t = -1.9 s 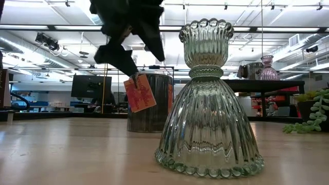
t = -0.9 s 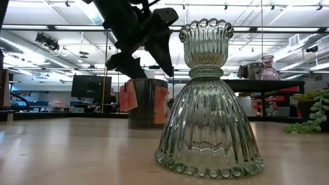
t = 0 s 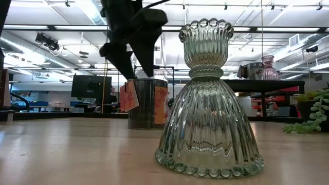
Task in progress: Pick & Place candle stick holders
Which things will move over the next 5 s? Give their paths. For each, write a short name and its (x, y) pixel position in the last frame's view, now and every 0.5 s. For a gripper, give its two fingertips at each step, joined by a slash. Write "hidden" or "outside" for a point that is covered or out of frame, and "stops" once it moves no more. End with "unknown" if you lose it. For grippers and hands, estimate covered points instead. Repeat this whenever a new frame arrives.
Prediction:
ribbed candle jar with orange label and tag: (148, 104) (154, 104) (156, 104) (161, 104) (163, 104) (166, 104) (168, 104) stops
robot's left gripper: (133, 82)/(151, 75) (140, 86)/(159, 79) (141, 85)/(157, 76) (148, 82)/(158, 72) (150, 82)/(154, 72) (152, 85)/(156, 78) (159, 83)/(166, 74) (161, 81)/(166, 74) (160, 82)/(163, 72) (157, 82)/(161, 76) (160, 85)/(165, 78)

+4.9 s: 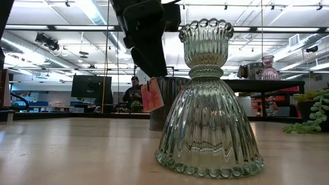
ribbed candle jar with orange label and tag: (171, 104) (172, 104) (175, 94) (181, 71) (187, 47) (189, 36) (196, 34) (199, 31) (198, 29) stops
robot's left gripper: (159, 83)/(164, 75) (167, 95)/(175, 90) (174, 97)/(184, 92) (175, 96)/(183, 94) (175, 70)/(184, 63) (182, 23)/(191, 15) (196, 39)/(203, 30) (193, 33)/(198, 22) (191, 26)/(195, 13) (194, 22)/(197, 7) (193, 22)/(196, 7)
robot's right gripper: outside outside outside outside outside outside outside outside (204, 5)/(213, 19) (192, 16)/(202, 28) (189, 21)/(200, 30)

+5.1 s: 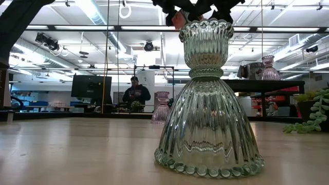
ribbed candle jar with orange label and tag: (196, 27) (194, 29) (195, 28) (202, 29) (216, 36) (229, 50) (234, 67) (234, 68) (233, 69) (231, 69) (230, 69)
pink glass candlestick holder: (268, 68) (268, 68) (268, 68) (268, 68) (268, 68) (270, 68) (277, 67) stops
robot's left gripper: (193, 22)/(196, 7) (192, 23)/(196, 8) (192, 24)/(196, 9) (192, 21)/(197, 9) (176, 17)/(183, 11) (161, 18)/(167, 13) stops
robot's right gripper: (188, 19)/(198, 29) (182, 26)/(194, 35) (184, 28)/(195, 36) (192, 23)/(202, 31) (215, 32)/(227, 36) (219, 50)/(232, 54) (227, 68)/(241, 70) (225, 67)/(239, 70) (223, 66)/(240, 69) (223, 65)/(238, 68) (222, 60)/(236, 62)

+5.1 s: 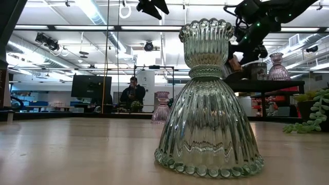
robot's left gripper: (161, 18)/(168, 13) (161, 18)/(168, 13) (162, 18)/(169, 12) (162, 18)/(169, 12) (162, 18)/(169, 12) (163, 18)/(169, 11) (160, 20)/(166, 14) (136, 8)/outside outside outside outside
robot's right gripper: (223, 62)/(238, 64) (225, 63)/(239, 64) (222, 61)/(236, 62) (224, 62)/(239, 64) (225, 62)/(243, 64) (221, 52)/(237, 55) (216, 7)/(223, 21) outside/(231, 18) outside/(232, 12) outside/(232, 11) outside/(232, 12)

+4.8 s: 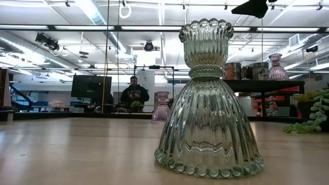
ribbed candle jar with brown tag: hidden hidden hidden (22, 97) (55, 100) (80, 102) (85, 102) stops
robot's left gripper: outside outside outside outside (28, 97)/(49, 105) (53, 85)/(75, 92) (71, 45)/(90, 45) (49, 26)/(54, 14) (34, 53)/(28, 39) (45, 78)/(39, 60) (58, 90)/(57, 73)

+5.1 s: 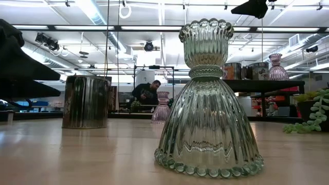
ribbed candle jar with brown tag: (86, 102) (86, 102) (88, 102) (102, 102) (118, 92) (137, 65) (165, 33) (196, 5) (189, 17) (199, 34) (207, 50)
robot's left gripper: (60, 92)/(61, 77) (68, 96)/(70, 83) (78, 98)/(79, 86) (103, 99)/(104, 87) (119, 94)/(119, 76) (134, 70)/(133, 43) (162, 41)/(161, 8) (188, 6)/outside (181, 19)/(189, 2) (186, 41)/(193, 29) (203, 56)/(211, 48)
robot's right gripper: outside/(232, 12) outside/(232, 12) outside/(232, 12) outside/(232, 12) outside/(232, 12) outside/(232, 12) outside/(231, 10) outside outside/(217, 5) outside/(219, 9) outside/(220, 12)

